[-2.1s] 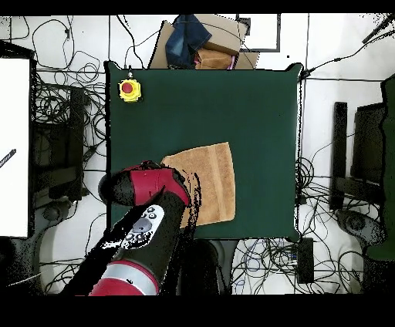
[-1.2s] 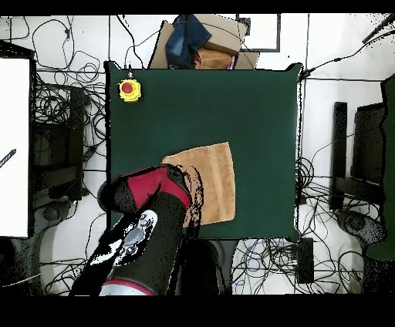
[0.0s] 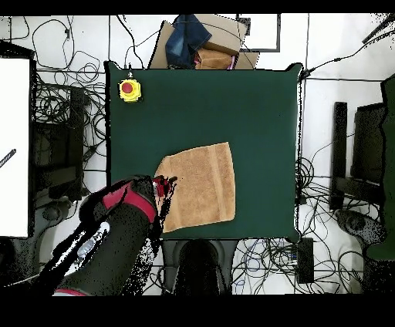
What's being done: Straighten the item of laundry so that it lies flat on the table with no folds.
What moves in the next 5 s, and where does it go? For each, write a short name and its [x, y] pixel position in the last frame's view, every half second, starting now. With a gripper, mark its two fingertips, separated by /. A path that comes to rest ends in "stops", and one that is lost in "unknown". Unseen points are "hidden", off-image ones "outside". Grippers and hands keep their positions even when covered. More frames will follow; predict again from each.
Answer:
gripper: [166, 176]/[176, 177] [168, 178]/[178, 178] [167, 179]/[176, 179] [159, 176]/[168, 176] [161, 175]/[170, 176] [160, 172]/[169, 173] [156, 157]/[165, 158] [152, 149]/[161, 150] [154, 151]/[163, 152] [154, 150]/[162, 151] [156, 148]/[165, 149]

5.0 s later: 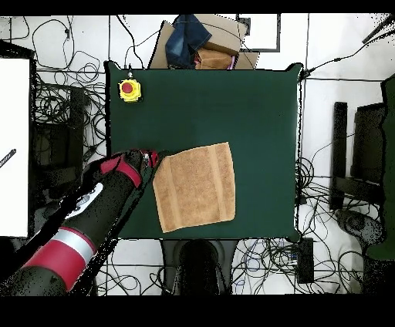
gripper: [155, 148]/[164, 149] [161, 149]/[170, 150] [163, 151]/[172, 153] [161, 152]/[170, 153] [161, 152]/[170, 153] [161, 151]/[170, 153] [161, 150]/[170, 152] [161, 152]/[170, 153] [162, 153]/[170, 155] [163, 156]/[172, 158] [162, 157]/[171, 158]

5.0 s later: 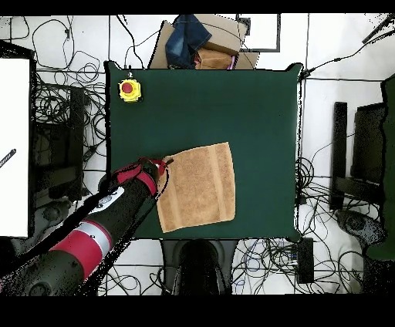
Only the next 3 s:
gripper: [161, 157]/[170, 159] [163, 157]/[172, 159] [167, 155]/[175, 156] [167, 152]/[176, 154] [167, 152]/[176, 154] [171, 158]/[180, 161] [172, 165]/[180, 171]

